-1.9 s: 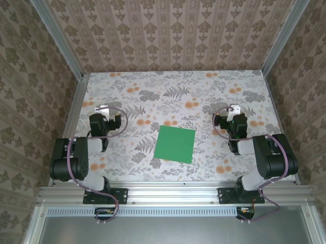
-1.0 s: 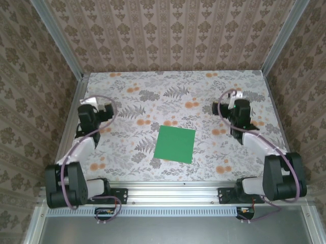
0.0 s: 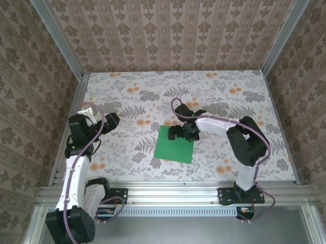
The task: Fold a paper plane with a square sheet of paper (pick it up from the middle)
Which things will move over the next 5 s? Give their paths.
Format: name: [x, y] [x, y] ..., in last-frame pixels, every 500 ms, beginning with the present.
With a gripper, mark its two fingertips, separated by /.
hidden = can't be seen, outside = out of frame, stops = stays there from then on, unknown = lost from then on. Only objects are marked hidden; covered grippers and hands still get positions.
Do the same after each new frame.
green paper sheet: [175, 144] [175, 142] [175, 141] [175, 141] [175, 141] [175, 141] [175, 141] [175, 141] [175, 140] [174, 138] [174, 136]
robot's left gripper: [102, 122]/[116, 115] [112, 126]/[125, 120] [111, 126]/[125, 121] [110, 127]/[125, 122] [110, 127]/[125, 122] [111, 127]/[126, 122] [112, 128]/[126, 122] [113, 128]/[127, 123] [114, 128]/[128, 123] [115, 128]/[129, 123] [125, 126]/[139, 123]
robot's right gripper: [172, 138]/[189, 138] [168, 131]/[183, 129] [171, 133]/[187, 130] [165, 139]/[182, 137] [166, 140]/[182, 139] [166, 140]/[180, 139] [167, 140]/[181, 139] [167, 140]/[182, 138] [168, 140]/[180, 139] [166, 131]/[172, 131] [170, 129]/[177, 132]

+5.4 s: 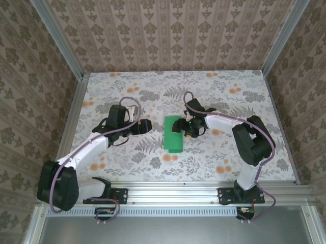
robot's left gripper: [139, 127]/[151, 125] [151, 129]/[157, 127] [154, 128]/[160, 126] [155, 128]/[161, 126] [156, 128]/[162, 126] stops
robot's right gripper: [174, 131]/[185, 135] [181, 133]/[191, 136] stops

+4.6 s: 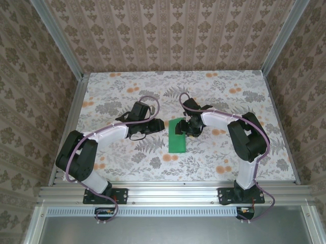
robot's left gripper: [157, 129]/[163, 127] [158, 128]/[164, 126] [167, 128]/[167, 128] [171, 133]/[171, 133] stops
robot's right gripper: [178, 134]/[188, 136] [178, 134]/[188, 136] [178, 134]/[188, 136] [178, 134]/[188, 136] [178, 134]/[188, 136] [179, 128]/[186, 129] [177, 133]/[180, 134] [179, 136]/[182, 137] [178, 137]/[181, 138] [179, 141]/[182, 142] [179, 144]/[182, 146]

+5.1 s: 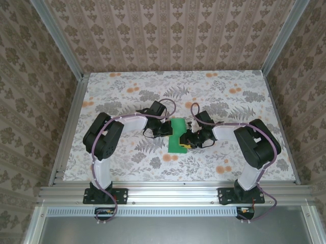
robot's right gripper: [179, 144]/[182, 146] [178, 148]/[181, 150] [179, 149]/[182, 151] [180, 150]/[183, 152] [182, 151]/[185, 152] [179, 134]/[183, 136] [181, 139]/[184, 140] [181, 133]/[184, 135] [179, 127]/[182, 128] [180, 129]/[183, 130] [181, 122]/[185, 123]

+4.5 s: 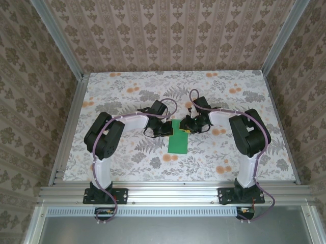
robot's right gripper: [180, 129]/[183, 130] [181, 122]/[185, 123] [182, 124]/[185, 126] [182, 121]/[185, 123] [183, 120]/[186, 122] [183, 121]/[186, 123] [183, 119]/[186, 121] [184, 123]/[187, 125] [183, 127]/[186, 129] [183, 132]/[186, 134] [184, 135]/[187, 137]

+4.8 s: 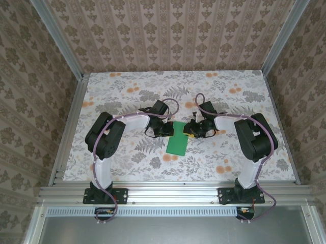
robot's right gripper: [183, 133]/[187, 135] [184, 136]/[187, 138] [181, 140]/[184, 142] [180, 144]/[183, 146] [179, 146]/[182, 148] [180, 150]/[183, 151] [179, 152]/[182, 154] [179, 154]/[182, 156] [184, 121]/[187, 123] stops

